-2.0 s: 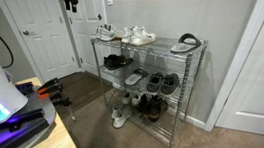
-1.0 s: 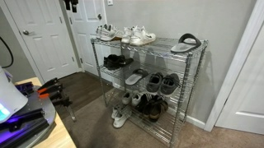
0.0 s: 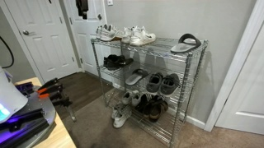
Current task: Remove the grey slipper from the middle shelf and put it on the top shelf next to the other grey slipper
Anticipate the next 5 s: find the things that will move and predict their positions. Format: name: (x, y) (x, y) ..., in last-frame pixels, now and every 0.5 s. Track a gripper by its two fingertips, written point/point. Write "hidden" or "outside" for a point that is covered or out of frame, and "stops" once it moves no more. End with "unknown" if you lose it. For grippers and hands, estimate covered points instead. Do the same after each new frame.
gripper: (85, 19)/(81, 17) (89, 40)/(88, 36) (96, 51)/(95, 46) (97, 55)/(96, 49) (97, 63)/(97, 55) (106, 73)/(109, 62) (116, 77)/(117, 65) (118, 79)/(118, 67) (118, 79)/(119, 66) (123, 86)/(124, 74) (125, 89)/(126, 78)

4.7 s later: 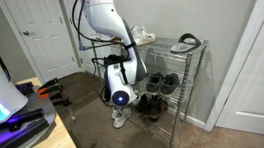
grey slipper: (137, 76) (137, 76) (137, 76) (137, 76) (137, 76) (136, 77) (133, 78) (131, 80) (130, 79) (129, 75) (129, 68)
gripper: (123, 88)/(125, 76) (127, 90)/(129, 79) (130, 89)/(131, 79) (130, 86)/(131, 78) (130, 84)/(130, 80) (129, 83)/(130, 82) (125, 85)/(125, 83) (123, 87)/(123, 85) (124, 85)/(124, 83) (119, 82)/(119, 79) (109, 75)/(109, 73)

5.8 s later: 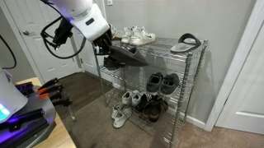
grey slipper: (127, 56) (131, 42) (135, 30) (133, 32) (143, 33) (151, 38) (155, 44) (158, 43) stops
gripper: (111, 54)/(112, 51) (115, 43)/(116, 39) (112, 28)/(112, 24) (113, 36)/(113, 33) (124, 39)/(124, 36) (134, 45)/(134, 42) (141, 51)/(141, 48) (145, 51)/(145, 48) (147, 52)/(148, 47) (144, 58)/(145, 46) (136, 63)/(136, 48)

